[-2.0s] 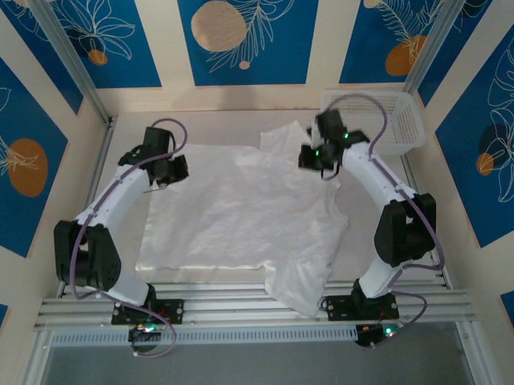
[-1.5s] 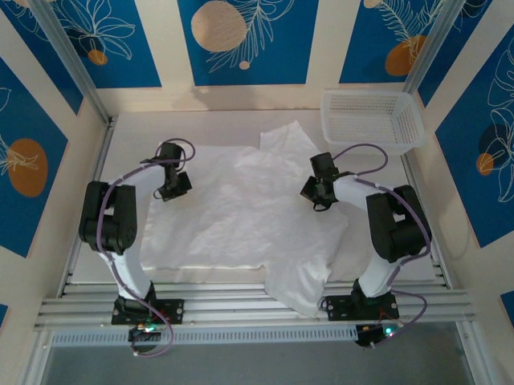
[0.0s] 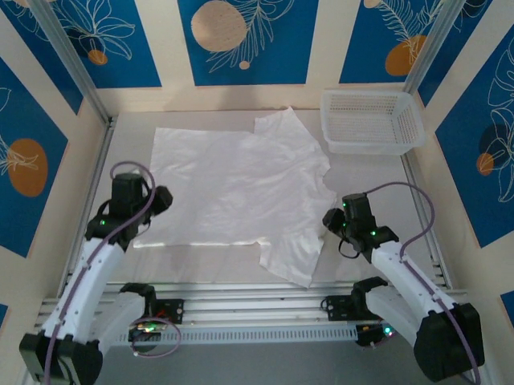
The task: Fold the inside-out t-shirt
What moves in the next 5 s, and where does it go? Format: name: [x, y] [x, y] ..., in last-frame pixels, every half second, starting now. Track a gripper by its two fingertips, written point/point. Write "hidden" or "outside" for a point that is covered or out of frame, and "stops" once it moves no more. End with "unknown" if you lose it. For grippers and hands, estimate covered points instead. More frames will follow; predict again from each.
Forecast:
white t-shirt: [243, 191] [243, 191] [246, 192] [252, 194] [253, 195] [253, 195] [255, 196] [259, 190] [259, 183] stops
robot's left gripper: [156, 199]/[166, 194] [148, 224]/[161, 216] [145, 235]/[160, 224] [151, 259]/[164, 247] [149, 260]/[160, 250] [151, 263]/[159, 256] [150, 254]/[150, 254] [146, 226]/[146, 226] [149, 205]/[149, 205] [154, 206]/[156, 205] [162, 190]/[175, 182]
robot's right gripper: [329, 217]/[337, 222] [316, 226]/[326, 232] [328, 225]/[328, 225] [345, 219]/[345, 219] [343, 215]/[343, 216] [342, 215]/[342, 216] [348, 224]/[348, 225] [349, 221]/[350, 221] [352, 197]/[352, 197] [341, 189]/[346, 194] [337, 201]/[349, 211]

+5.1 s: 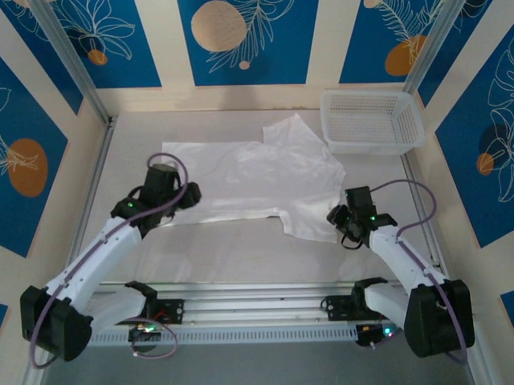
white t-shirt: [259, 180] [259, 180] [258, 176] [257, 176] [257, 176] [254, 201] [255, 211] stops
robot's left gripper: [179, 195]/[194, 190] [192, 212]/[211, 212] [190, 217]/[209, 217] [190, 214]/[194, 213] [181, 203]/[182, 203] [168, 237]/[168, 237] [159, 237]/[165, 232] [159, 203]/[176, 195] [161, 200]/[178, 194] [161, 203]/[179, 196] [160, 205]/[178, 198]
robot's right gripper: [334, 216]/[346, 226] [332, 233]/[335, 235] [313, 177]/[313, 177] [317, 166]/[322, 170] [310, 199]/[310, 199] [311, 228]/[311, 228] [316, 219]/[326, 223] [323, 165]/[335, 166] [323, 170]/[335, 169] [325, 172]/[340, 176] [326, 176]/[339, 186]

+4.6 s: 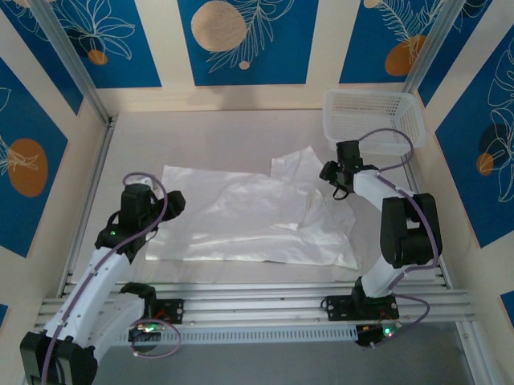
white t-shirt: [255, 213] [255, 213] [255, 213] [254, 214] [247, 216] [238, 219] stops
robot's left gripper: [161, 203]/[179, 196] [160, 205]/[178, 198] [181, 197]/[181, 197] [177, 194]/[177, 194] [158, 203]/[158, 203] [150, 188]/[157, 181] [165, 177]/[178, 171] [159, 183]/[175, 175] [142, 196]/[154, 186] [140, 173]/[150, 164] [145, 177]/[151, 173]
robot's right gripper: [327, 173]/[340, 180] [325, 177]/[338, 187] [324, 181]/[335, 190] [319, 210]/[319, 210] [290, 217]/[291, 217] [312, 187]/[319, 189] [306, 185]/[318, 186] [307, 184]/[310, 184] [305, 174]/[305, 174] [299, 181]/[300, 181] [299, 181]/[299, 181]

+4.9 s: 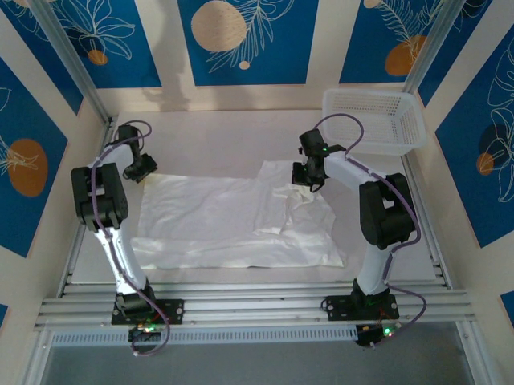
white t-shirt: [239, 220] [239, 220] [239, 220] [239, 220] [240, 223] [241, 226] [242, 229] [242, 228] [242, 226] [242, 226] [240, 230]
robot's left gripper: [145, 177]/[153, 172] [148, 176]/[148, 176] [142, 175]/[142, 175] [136, 186]/[136, 186] [127, 190]/[127, 190] [129, 213]/[129, 213] [127, 211]/[127, 211] [127, 211]/[128, 211] [128, 211]/[128, 211] [127, 211]/[127, 211] [123, 212]/[123, 212]
robot's right gripper: [299, 181]/[299, 181] [298, 183]/[298, 183] [309, 180]/[309, 180] [315, 180]/[316, 180] [316, 176]/[318, 177] [325, 190]/[327, 191] [307, 183]/[321, 189] [295, 176]/[309, 181] [301, 173]/[301, 173] [305, 157]/[305, 157] [311, 176]/[312, 176]

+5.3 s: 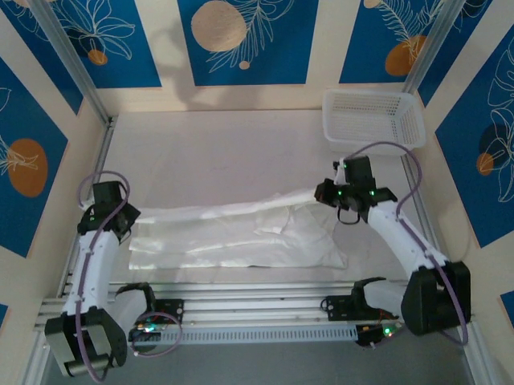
robot's left gripper: [124, 219]/[124, 219] [128, 243]/[135, 233] [166, 220]/[180, 212] [173, 221]/[194, 213] [172, 224]/[195, 216] [173, 226]/[195, 218] [172, 225]/[195, 217] [172, 225]/[195, 217] [171, 225]/[194, 217] [170, 226]/[193, 218] [180, 219]/[180, 219]
robot's right gripper: [317, 192]/[318, 192] [320, 222]/[326, 226] [308, 213]/[322, 217] [277, 201]/[293, 202] [280, 205]/[280, 205] [297, 218]/[306, 221] [302, 203]/[313, 208] [300, 208]/[309, 212] [309, 212]/[309, 212] [316, 230]/[326, 233] [305, 214]/[305, 215]

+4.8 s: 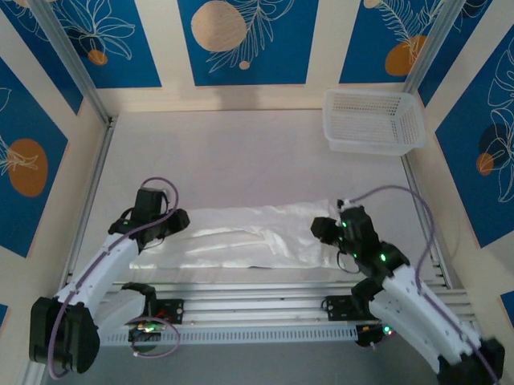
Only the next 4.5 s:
white t-shirt: [237, 237] [238, 227] [239, 218] [201, 207] [201, 207] [205, 206] [209, 206] stops
robot's left gripper: [177, 223]/[186, 219] [179, 224]/[179, 224] [198, 176]/[198, 176] [218, 146]/[219, 146] [169, 182]/[184, 174] [155, 235]/[176, 224] [177, 247]/[193, 236] [182, 262]/[192, 255] [187, 259]/[190, 257] [188, 261]/[193, 257]
robot's right gripper: [315, 222]/[322, 224] [301, 225]/[301, 225] [279, 224]/[280, 224] [210, 249]/[210, 249] [239, 243]/[252, 243] [222, 248]/[229, 248] [238, 236]/[238, 236] stops

